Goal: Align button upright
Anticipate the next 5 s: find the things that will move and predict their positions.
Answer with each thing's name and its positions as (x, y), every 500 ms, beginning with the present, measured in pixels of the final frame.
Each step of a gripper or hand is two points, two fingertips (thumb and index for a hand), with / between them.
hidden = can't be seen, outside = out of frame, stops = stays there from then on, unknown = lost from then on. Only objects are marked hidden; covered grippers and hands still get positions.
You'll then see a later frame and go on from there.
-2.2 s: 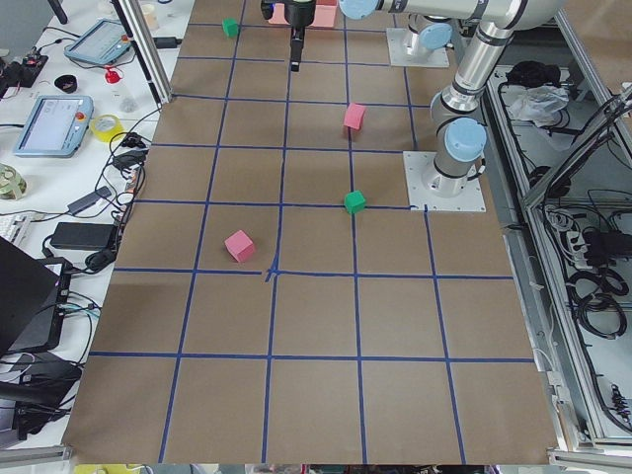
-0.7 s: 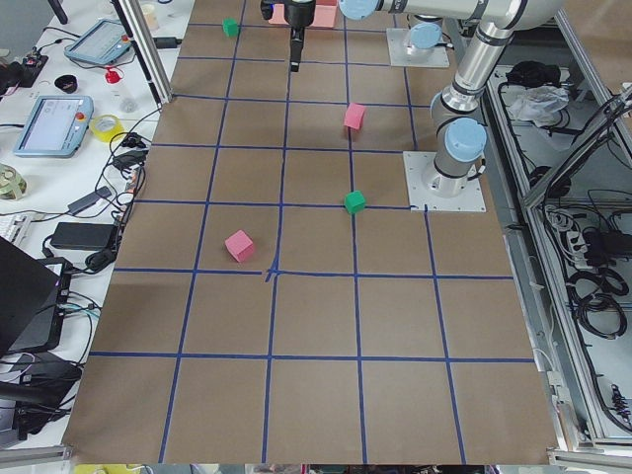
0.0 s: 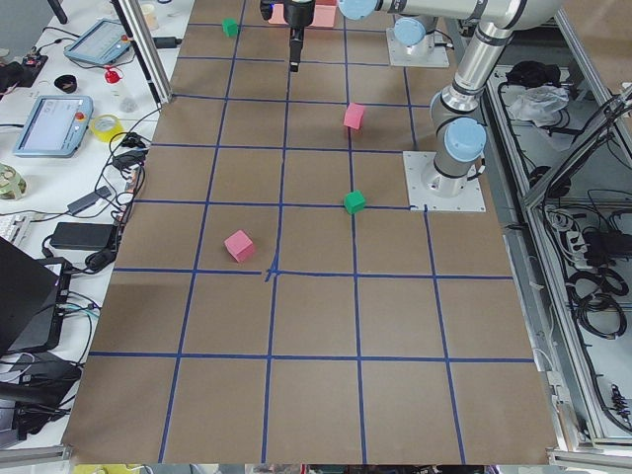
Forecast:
robot's right gripper: outside outside outside (296, 1)/outside (297, 3)/outside (296, 6)/outside (294, 7)/outside (295, 7)/outside (297, 9)/outside (299, 11)/(301, 1) (300, 11)/(302, 3)

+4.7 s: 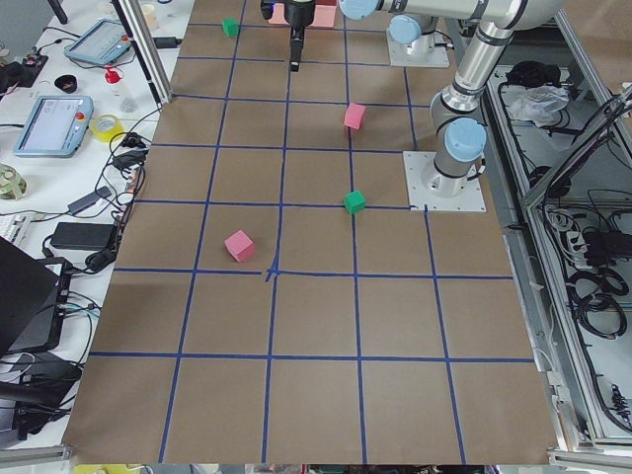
yellow-capped push button: hidden hidden hidden hidden hidden hidden (286, 86) (289, 90) (291, 95) (294, 99) (294, 100)
robot's right gripper: (299, 11)/(302, 1) (301, 10)/(302, 5) (301, 6)/(302, 2) outside outside (278, 35)/(280, 31) (281, 82)/(283, 77) (282, 98)/(284, 93) (285, 101)/(286, 96) (289, 102)/(290, 97) (290, 101)/(291, 92)

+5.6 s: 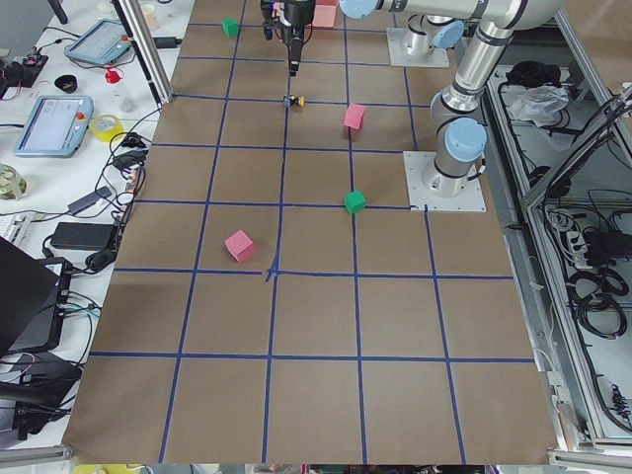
robot's left gripper: (294, 71)/(295, 51) (295, 72)/(296, 52) (295, 73)/(296, 52) (295, 73)/(296, 53) (296, 74)/(296, 54) (297, 75)/(297, 55) (291, 78)/(290, 59) (289, 87)/(288, 67) (287, 93)/(287, 75) (293, 101)/(293, 83) (296, 106)/(297, 90)
robot's right gripper: (294, 69)/(294, 58) (297, 12)/(296, 2) outside stops

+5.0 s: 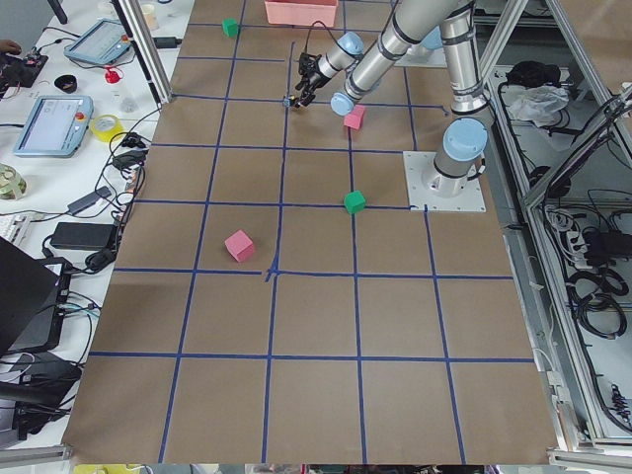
yellow-capped push button: (294, 101) (294, 101) (292, 100) (286, 97) (281, 95) (280, 92) (282, 88) (283, 90) stops
human hand: (14, 53)/(21, 50) (7, 62)/(12, 59) stops
robot's left gripper: (296, 106)/(297, 89) (298, 111)/(299, 96) (297, 108)/(297, 99) (291, 101)/(292, 95) (283, 105)/(282, 99) (288, 92)/(284, 86) (290, 87)/(283, 82) (292, 89)/(285, 85) (296, 90)/(280, 81) (293, 80)/(274, 67) (304, 52)/(287, 34)

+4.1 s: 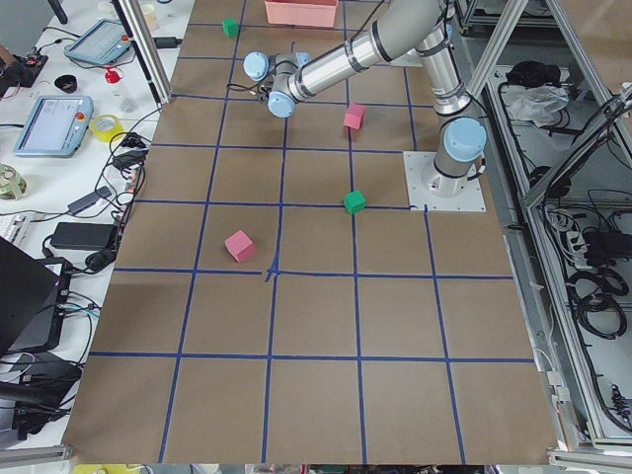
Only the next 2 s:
robot's left gripper: (295, 89)/(277, 78) (294, 73)/(276, 58) (310, 49)/(294, 29) (312, 56)/(309, 35) (294, 67)/(299, 48)

